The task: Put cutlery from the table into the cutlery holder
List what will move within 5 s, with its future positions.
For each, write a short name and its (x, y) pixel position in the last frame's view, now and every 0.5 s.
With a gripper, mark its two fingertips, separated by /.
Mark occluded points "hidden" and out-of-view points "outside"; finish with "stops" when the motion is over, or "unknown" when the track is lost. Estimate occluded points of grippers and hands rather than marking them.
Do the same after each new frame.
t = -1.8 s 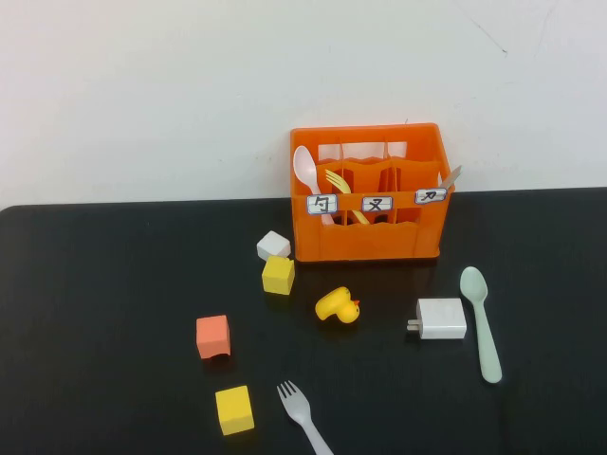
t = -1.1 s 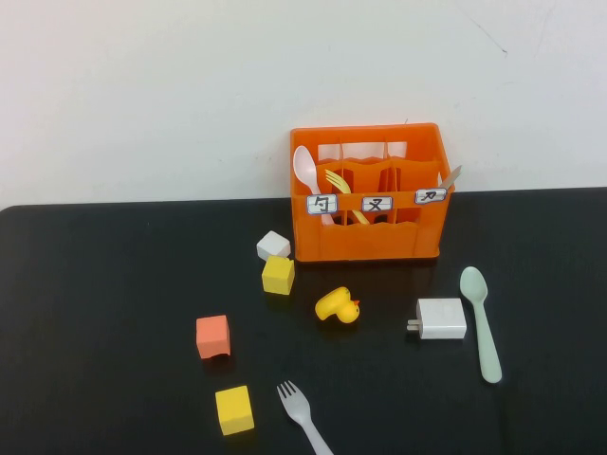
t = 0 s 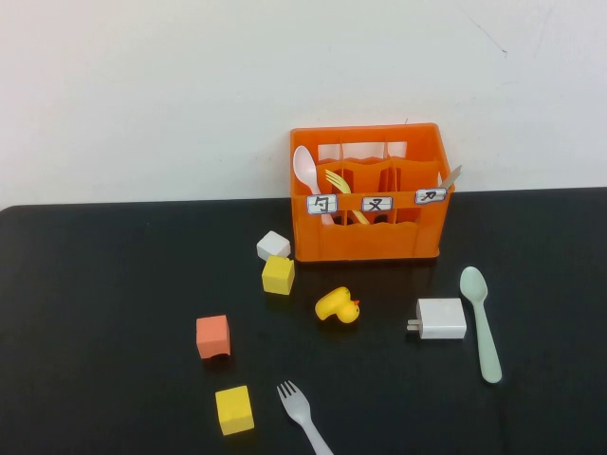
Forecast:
pale green spoon: (482, 321) (482, 321) (482, 321) (482, 321) (482, 321) (482, 321) (482, 321) (487, 321) (493, 320) (500, 318) (505, 216)
robot's left gripper: outside outside outside (26, 405)/(26, 405) (63, 417)/(63, 417) (73, 416)/(73, 415) (77, 411)/(77, 411) (76, 402)/(76, 402) (76, 400)/(76, 400) (75, 396)/(75, 396) (75, 394)/(75, 394)
robot's right gripper: outside outside outside outside (521, 323)/(521, 323) (474, 306)/(475, 305) (479, 308)/(500, 299) (467, 322)/(499, 308) (482, 333)/(510, 316) (496, 328)/(504, 322) (504, 277)/(514, 271)

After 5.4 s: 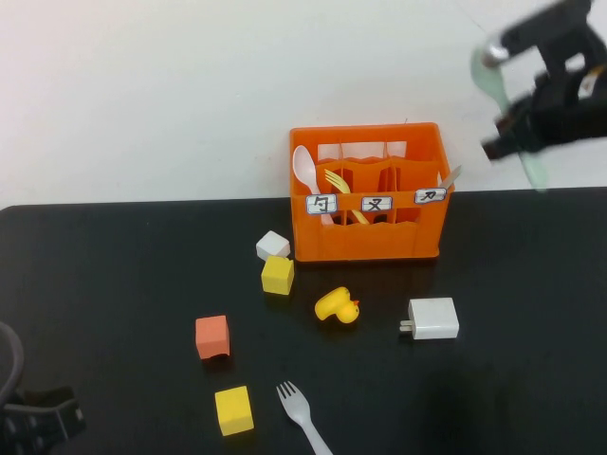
pale green spoon: (508, 114) (422, 65) (347, 87) (316, 110) (295, 130) (298, 148) (307, 170) (313, 186) stops
robot's left gripper: (75, 394)/(75, 394) (75, 394)/(75, 394) (72, 388)/(72, 388) (72, 388)/(72, 388) (73, 388)/(73, 388) (73, 389)/(73, 389) (75, 391)/(75, 391) (81, 388)/(81, 388) (87, 393)/(87, 393) (90, 394)/(90, 394) outside
robot's right gripper: (497, 124)/(509, 117) (412, 73)/(424, 67) (330, 100)/(341, 94) (298, 122)/(309, 117) (284, 133)/(294, 128) (283, 149)/(295, 140) (276, 136)/(295, 122) (283, 107)/(284, 107) (354, 149)/(354, 149) (507, 222)/(507, 222) outside

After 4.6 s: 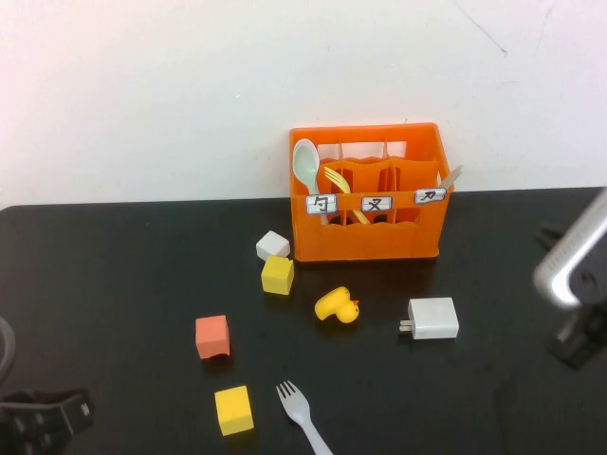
grey plastic fork: (306, 422) (306, 422) (306, 422) (306, 422) hidden (306, 422) (324, 421) (329, 415) (310, 328) (327, 199) (329, 95)
robot's left gripper: (91, 394)/(91, 394) outside (177, 437)/(177, 437) (248, 428)/(248, 428) (302, 453)/(333, 449) (316, 450)/(356, 447) (334, 440)/(357, 442) (339, 437)/(350, 437) (307, 344)/(318, 345) (328, 202)/(340, 202) (328, 93)/(337, 90)
robot's right gripper: (534, 242)/(534, 242) outside outside (605, 404)/(605, 404) outside outside outside outside outside outside outside

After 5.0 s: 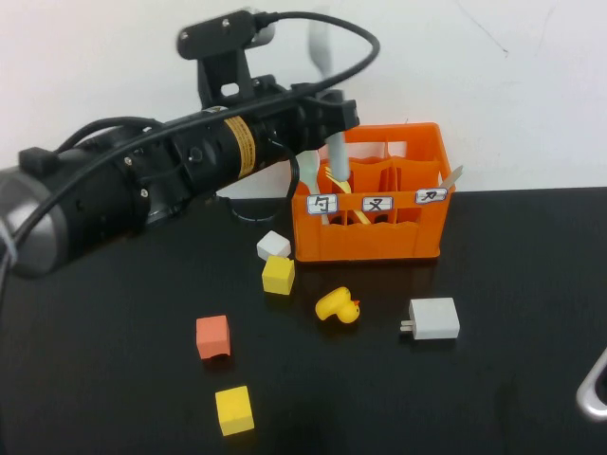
grey plastic fork: (329, 95) (359, 87) (367, 98) (370, 95) (375, 113) (381, 174) (383, 199) stops
robot's left gripper: (328, 93)/(337, 90) (357, 83)/(366, 82) (366, 93)/(374, 92) (354, 86)/(362, 85) (374, 101)/(382, 101) (368, 106)/(390, 107) (332, 36)/(334, 36) outside outside outside outside

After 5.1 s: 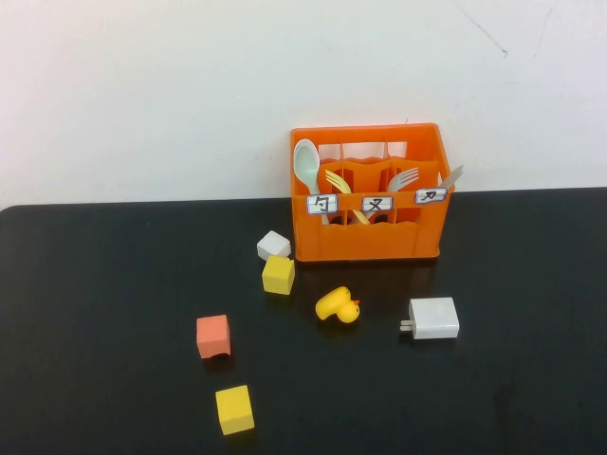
robot's left gripper: outside (7, 292)/(7, 292) (116, 362)/(116, 362) (124, 377)/(124, 377) (87, 351)/(87, 351) outside outside outside outside outside outside

